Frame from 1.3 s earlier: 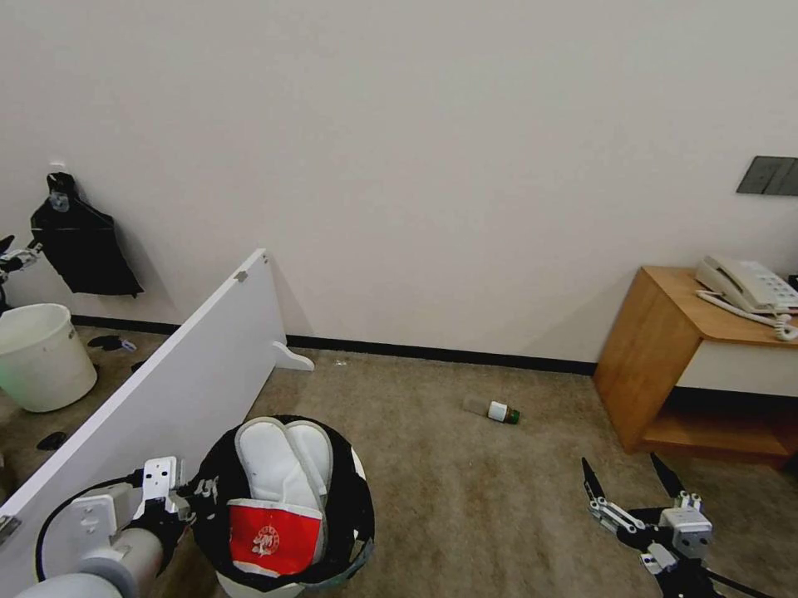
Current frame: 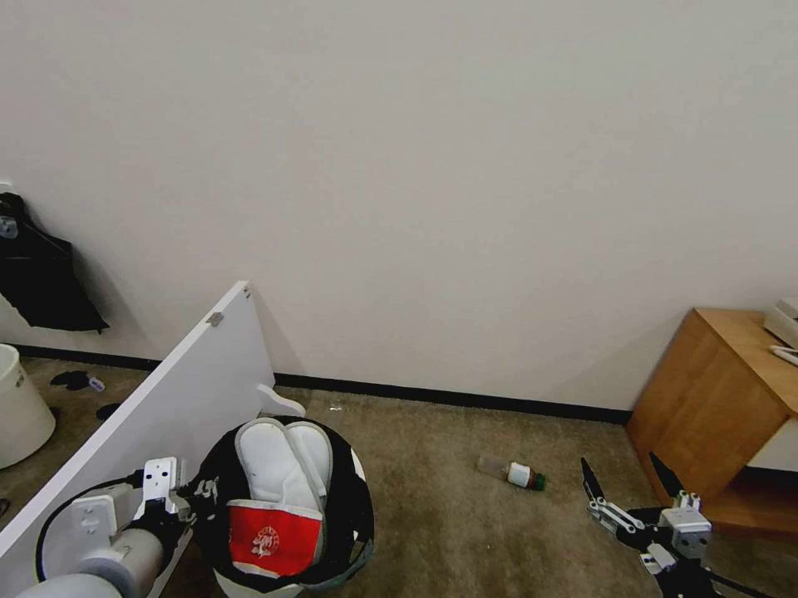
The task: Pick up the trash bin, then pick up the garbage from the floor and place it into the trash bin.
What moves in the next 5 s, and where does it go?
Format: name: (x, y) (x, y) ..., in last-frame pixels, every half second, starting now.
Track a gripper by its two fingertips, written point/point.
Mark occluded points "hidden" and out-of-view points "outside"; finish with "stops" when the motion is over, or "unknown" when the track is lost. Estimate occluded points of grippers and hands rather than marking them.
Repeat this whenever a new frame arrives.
clear plastic bottle with green cap: (511, 472) (515, 489) (519, 505) (524, 522) stops
robot's right gripper: (653, 461)/(585, 465) (653, 460)/(585, 465) (651, 459)/(583, 465) (649, 460)/(581, 466) (651, 459)/(584, 468) (676, 454)/(616, 476) (677, 439)/(630, 475) (659, 443)/(616, 480) (631, 455)/(593, 493) (616, 465)/(579, 501) (607, 465)/(568, 496)

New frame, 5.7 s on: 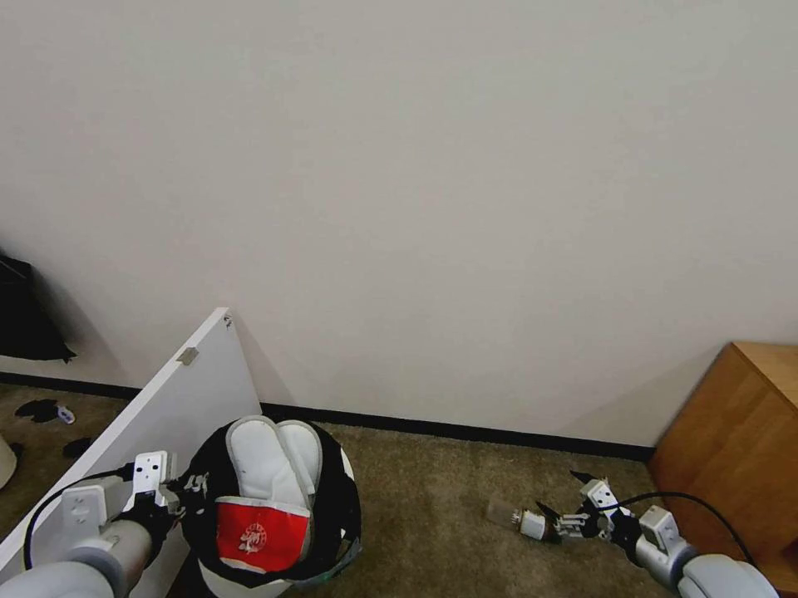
robot's right gripper: (574, 477)/(540, 507) (562, 489)/(534, 523) (552, 488)/(527, 524) (553, 496)/(529, 533) (549, 502)/(525, 538) (547, 506)/(523, 541) (534, 505)/(510, 539) (530, 507)/(507, 541) (535, 510)/(511, 544) stops

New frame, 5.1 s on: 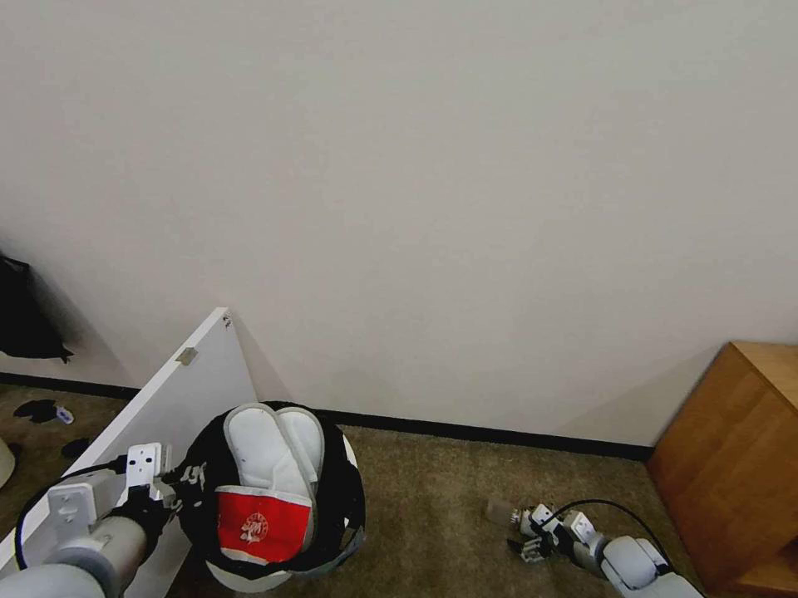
white trash bin with black liner: (272, 497) (272, 497) (272, 496) (271, 500) (281, 506) (292, 511) (295, 512) stops
clear plastic bottle with green cap: (524, 522) (524, 521) (524, 521) (534, 491) (538, 403) (499, 353) (419, 354) (370, 369) (321, 384) (295, 404) (285, 428)
robot's left gripper: (202, 459)/(205, 458) (202, 459)/(205, 458) (201, 458)/(204, 457) (201, 458)/(204, 457) (211, 462)/(214, 462) (225, 465)/(227, 465) (229, 465)/(231, 464) stops
robot's right gripper: (536, 511)/(512, 544) (532, 516)/(514, 541) (531, 523)/(523, 534) (540, 505)/(532, 517) (545, 395)/(533, 406) (493, 348)/(480, 359) (417, 357)/(404, 369) (357, 367)/(344, 382) (309, 386)/(296, 401) (281, 418)/(268, 433) (275, 434)/(261, 448)

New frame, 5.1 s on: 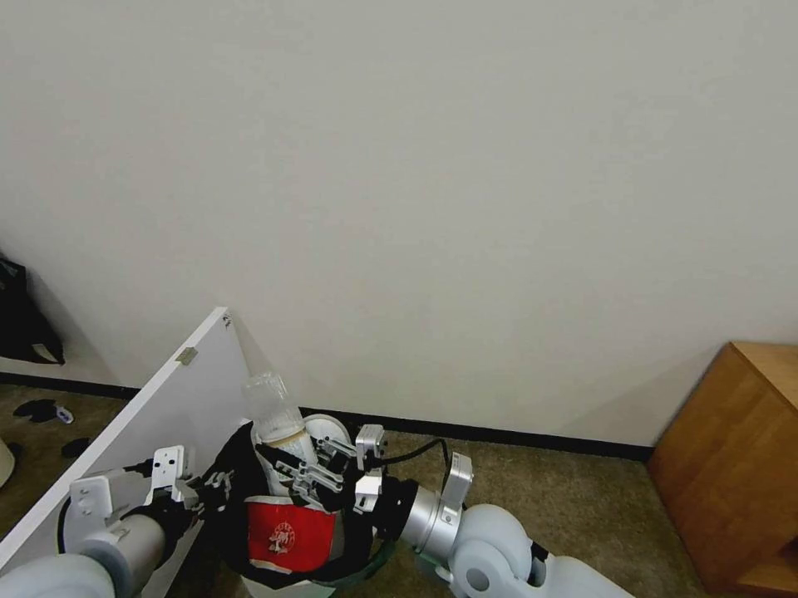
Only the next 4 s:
white trash bin with black liner: (298, 515) (298, 514) (298, 513) (299, 514) (301, 514) (300, 507) (301, 498) (295, 498) (291, 495)
clear plastic bottle with green cap: (283, 432) (290, 443) (298, 454) (282, 497) (269, 522) (268, 519) (267, 512) (263, 515) (259, 511)
robot's left gripper: (232, 468)/(234, 468) (232, 466)/(234, 465) (233, 466)/(235, 465) (234, 466)/(237, 466) (236, 469)/(239, 468) (230, 465)/(233, 464) (228, 459)/(230, 459) (224, 460)/(227, 460) (220, 456)/(223, 456)
robot's right gripper: (279, 439)/(265, 453) (288, 450)/(274, 462) (295, 460)/(280, 471) (312, 461)/(276, 490) (317, 459)/(276, 493) (430, 366)/(387, 385) (571, 369)/(517, 385) (649, 387)/(581, 398) (677, 408)/(603, 414)

